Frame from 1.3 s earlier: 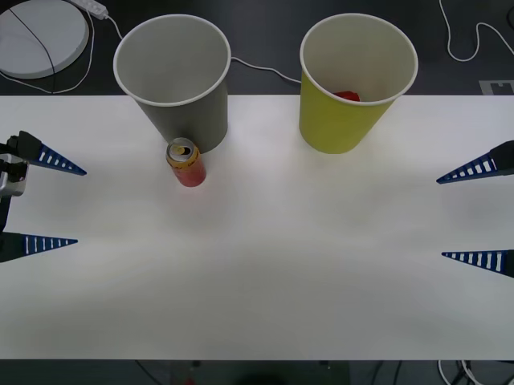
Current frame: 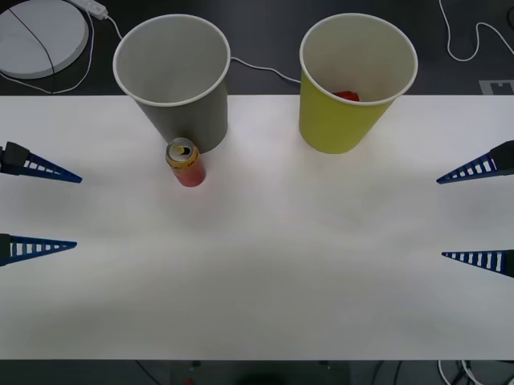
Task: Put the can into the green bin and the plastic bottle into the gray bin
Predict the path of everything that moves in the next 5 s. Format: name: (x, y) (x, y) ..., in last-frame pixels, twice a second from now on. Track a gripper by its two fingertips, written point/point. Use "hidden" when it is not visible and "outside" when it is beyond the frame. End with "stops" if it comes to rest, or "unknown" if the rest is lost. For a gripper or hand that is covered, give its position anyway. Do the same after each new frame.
left gripper: (82, 180)/(76, 244) (79, 174)/(93, 225) (77, 168)/(111, 205) (76, 164)/(127, 191) (87, 171)/(138, 193) (106, 175)/(154, 199) (124, 179)/(171, 205) (138, 176)/(183, 200) (150, 169)/(194, 192) (160, 163)/(203, 184) (166, 156)/(208, 176)

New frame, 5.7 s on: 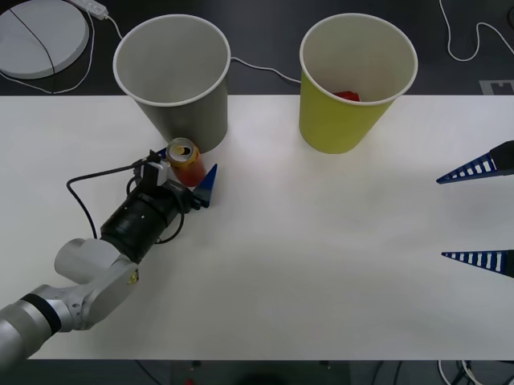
red and gold soda can: (186, 163) (185, 162) (175, 164) (152, 169) (128, 170) (111, 168) (95, 149) (108, 114) (142, 77) (217, 46) (260, 23)
left gripper: (175, 145)/(217, 164) (177, 150)/(208, 163) (170, 154)/(194, 166) (149, 158)/(172, 174) (129, 160)/(149, 180) (116, 155)/(131, 183) (102, 133)/(115, 168) (116, 95)/(129, 137) (151, 56)/(165, 105) (221, 29)/(234, 77) (265, 2)/(278, 49)

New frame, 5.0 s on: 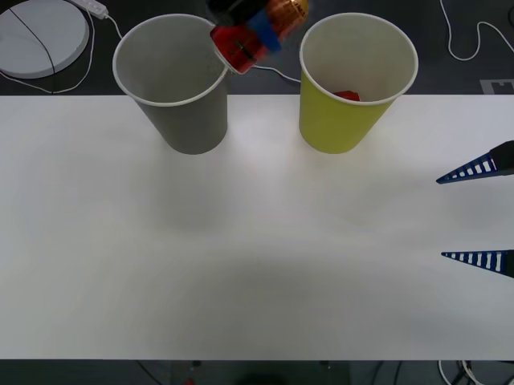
red and gold soda can: (260, 23) (314, 10) (354, 3) (364, 2) (354, 47) (348, 81) (345, 103) stops
left gripper: (265, 2)/(278, 49) (320, 0)/(333, 33) (364, 0)/(377, 19) (375, 0)/(388, 16) (359, 0)/(401, 17) (339, 0)/(378, 22) (312, 3)/(337, 33) (241, 22)/(261, 67) (171, 42)/(185, 101) (113, 69)/(119, 142) (88, 112)/(82, 186)

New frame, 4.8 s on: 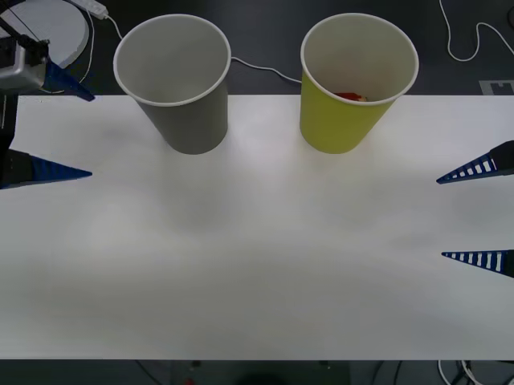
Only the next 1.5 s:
left gripper: (94, 99)/(92, 174) (79, 132)/(67, 205) (75, 148)/(60, 220) (73, 157)/(56, 229)

